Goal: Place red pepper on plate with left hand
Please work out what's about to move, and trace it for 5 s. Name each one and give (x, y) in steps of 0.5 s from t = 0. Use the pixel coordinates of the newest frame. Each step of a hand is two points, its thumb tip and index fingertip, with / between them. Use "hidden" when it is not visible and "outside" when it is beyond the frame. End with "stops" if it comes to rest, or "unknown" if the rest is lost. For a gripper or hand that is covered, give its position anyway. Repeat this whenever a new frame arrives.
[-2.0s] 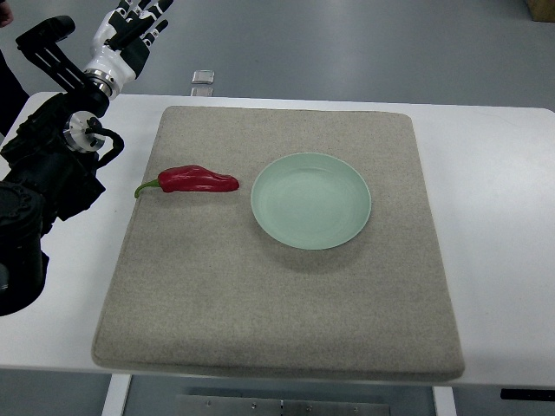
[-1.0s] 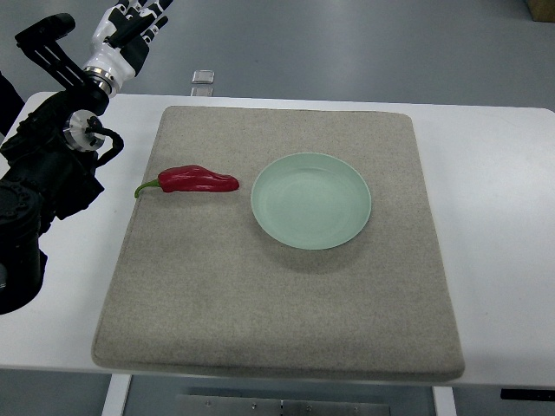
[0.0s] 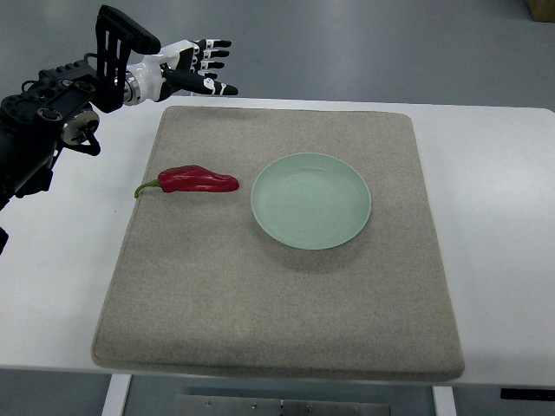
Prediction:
red pepper: (193, 179) (193, 179) (193, 179) (193, 179) (193, 179) (193, 179) (191, 180) (201, 167) (232, 156) (272, 167) (312, 178)
black and white robot hand: (237, 91)/(230, 43) (209, 141)/(231, 94) (190, 174)/(229, 127) (186, 184)/(228, 140) (189, 197)/(233, 155) (194, 198)/(230, 167) (199, 189)/(220, 174) (212, 173)/(227, 162) (242, 162)/(258, 151) (281, 173)/(298, 162) (321, 184)/(338, 173)

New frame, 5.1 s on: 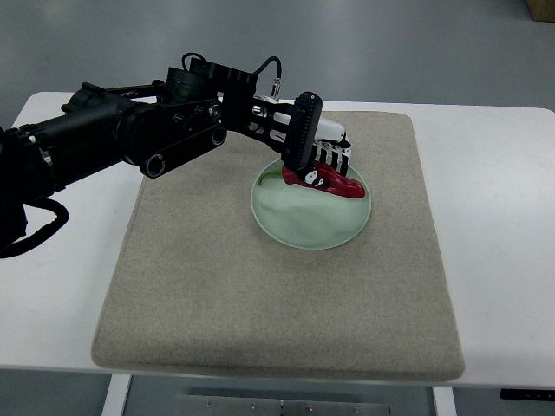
red pepper: (318, 180) (315, 183) (315, 189) stops
black and white robot hand: (327, 185)/(344, 175) (322, 189)/(340, 179) (318, 191)/(340, 178) (297, 169)/(320, 151) (269, 147)/(291, 109) (246, 111)/(250, 65) (224, 58)/(196, 21) (199, 22)/(162, 5) (190, 15)/(164, 3) (190, 15)/(166, 3) (190, 7)/(164, 0)

